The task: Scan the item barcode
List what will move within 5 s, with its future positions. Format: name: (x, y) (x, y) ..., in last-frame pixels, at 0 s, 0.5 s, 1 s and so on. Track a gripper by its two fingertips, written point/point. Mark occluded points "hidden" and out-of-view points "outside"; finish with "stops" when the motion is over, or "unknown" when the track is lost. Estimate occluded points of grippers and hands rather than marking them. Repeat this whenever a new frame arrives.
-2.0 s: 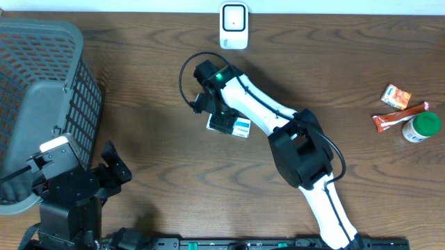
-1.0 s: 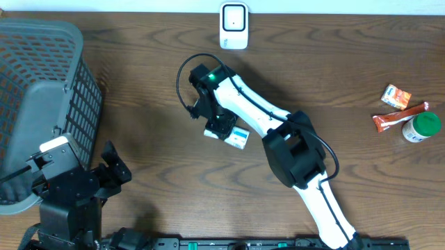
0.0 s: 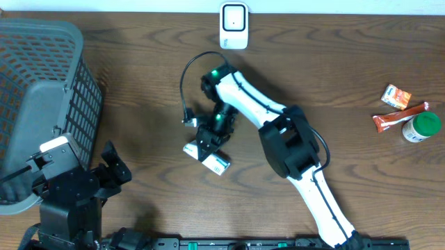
white and blue medicine box: (207, 158) (209, 129) (220, 94) hidden hidden hidden hidden hidden (375, 91) (373, 94) (373, 94)
robot's left gripper: (64, 163)/(110, 144) (64, 163)/(110, 144) (64, 163)/(110, 144) (64, 163)/(110, 144) (64, 163)/(110, 144) (64, 163)/(110, 144) (64, 163)/(110, 144) (64, 163)/(110, 144) (64, 163)/(110, 144) (64, 163)/(110, 144) (14, 113)/(58, 82)
robot's right gripper: (201, 160)/(207, 156) (206, 149)/(212, 147) (216, 92)/(222, 86) (228, 44)/(234, 34) outside (223, 16)/(226, 7) (228, 29)/(230, 20) (306, 44)/(314, 37) (372, 83)/(407, 83) outside outside

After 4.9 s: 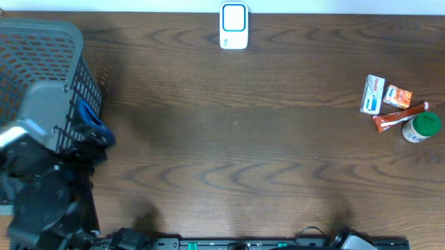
robot's left gripper: (34, 126)/(78, 99) outside/(47, 69) outside/(48, 81) outside/(11, 126) outside outside outside stops
robot's right gripper: outside (429, 33)/outside (411, 82)/outside (399, 159)/outside (405, 149)/outside (393, 133)/outside (426, 125)/outside outside (421, 191)/outside (375, 136)/(413, 137) (342, 130)/(371, 137)

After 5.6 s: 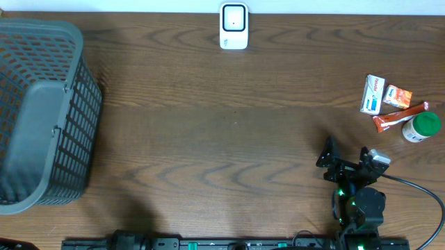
robot's left gripper: outside outside outside outside outside (12, 232)/(42, 205) (59, 173)/(84, 152) (95, 146)/(125, 133) (105, 149)/(135, 137) (104, 149)/(138, 138) (112, 145)/(148, 140)
robot's right gripper: (330, 137)/(361, 146) (331, 138)/(362, 148) (337, 135)/(368, 145) (338, 135)/(370, 146) (339, 138)/(380, 144) stops

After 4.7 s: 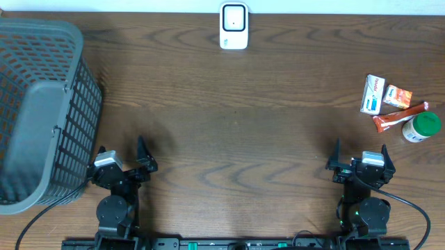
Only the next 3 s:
robot's left gripper: (105, 148)/(140, 138) (113, 145)/(149, 141) stops

